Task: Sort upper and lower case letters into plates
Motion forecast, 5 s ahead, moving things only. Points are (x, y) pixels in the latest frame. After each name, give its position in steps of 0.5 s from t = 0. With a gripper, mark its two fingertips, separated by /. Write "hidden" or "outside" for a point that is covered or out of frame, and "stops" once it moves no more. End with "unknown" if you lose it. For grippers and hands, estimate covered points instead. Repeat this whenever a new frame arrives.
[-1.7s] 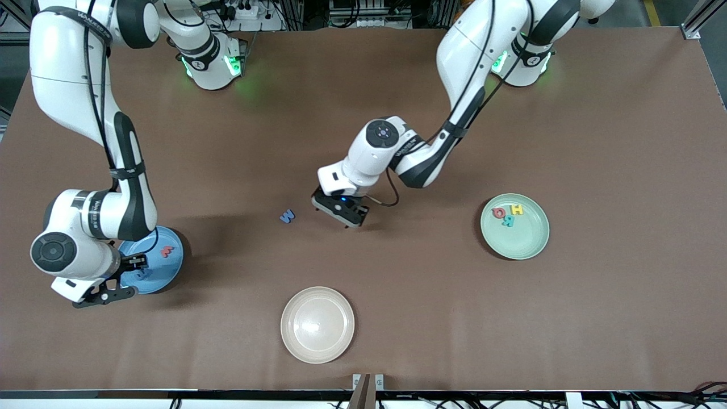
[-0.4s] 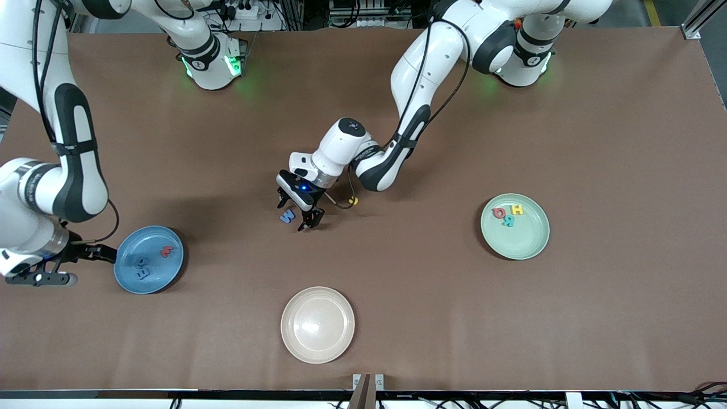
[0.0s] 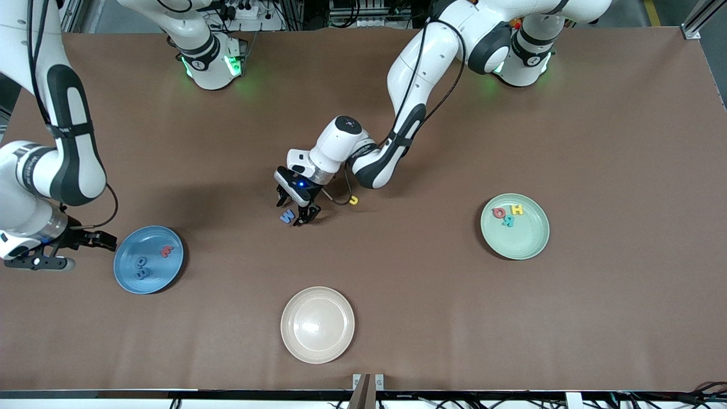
robot's left gripper: (278, 206)/(294, 224) (283, 215)/(297, 231) (284, 218)/(294, 230) (285, 222)/(292, 229) (284, 223)/(291, 230) (296, 217)/(304, 223) (351, 214)/(359, 222) (417, 219)/(426, 227) (475, 227)/(484, 235) (505, 235)/(514, 242) (518, 243)/(526, 251)
robot's right gripper: (79, 247)/(113, 248) (80, 240)/(113, 242) (81, 240)/(114, 241) (83, 239)/(116, 240) (86, 240)/(119, 241) (115, 244)/(149, 243) (186, 246)/(219, 238) (260, 241)/(290, 226) (327, 221)/(350, 203) (340, 213)/(362, 194) (348, 206)/(367, 186)

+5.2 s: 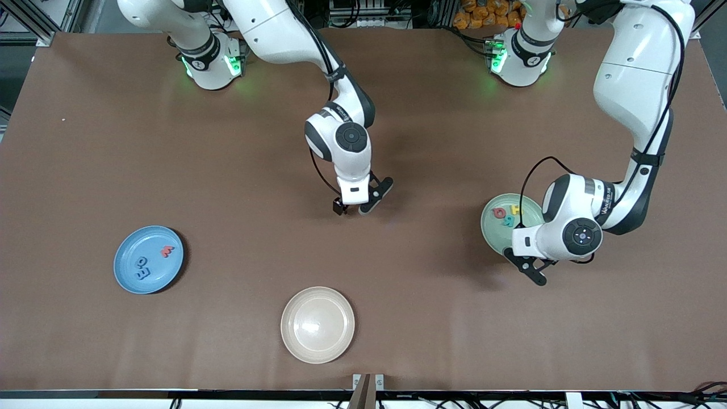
robot's left gripper: (522, 243)/(531, 250) (519, 238)/(528, 245) (516, 232)/(534, 248) (513, 235)/(541, 251) (515, 242)/(545, 252) (525, 240)/(560, 245) (562, 224)/(603, 222) (603, 196)/(648, 191) (599, 185)/(644, 181) (596, 170)/(642, 166) (615, 168)/(665, 168)
robot's right gripper: (345, 210)/(363, 190) (344, 211)/(362, 191) (351, 206)/(359, 198) (350, 207)/(355, 201) (319, 226)/(326, 221) (226, 248)/(235, 245) (156, 256)/(165, 255) (113, 255)/(137, 257) (91, 244)/(125, 246) (78, 220)/(115, 219) (46, 177)/(90, 174)

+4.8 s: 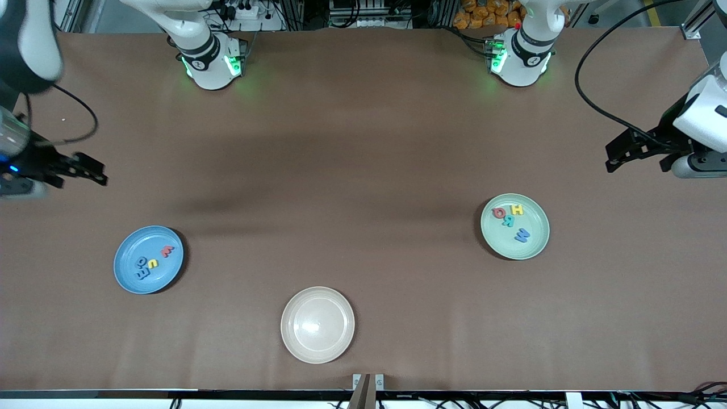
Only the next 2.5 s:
robot's left gripper: (609, 169)/(658, 167) (619, 164)/(670, 163) (619, 159)/(669, 158) (619, 157)/(669, 156) (619, 157)/(669, 156) (612, 156)/(660, 156)
robot's right gripper: (65, 185)/(105, 183) (24, 163)/(73, 159) (22, 158)/(71, 155) (25, 155)/(73, 152) stops

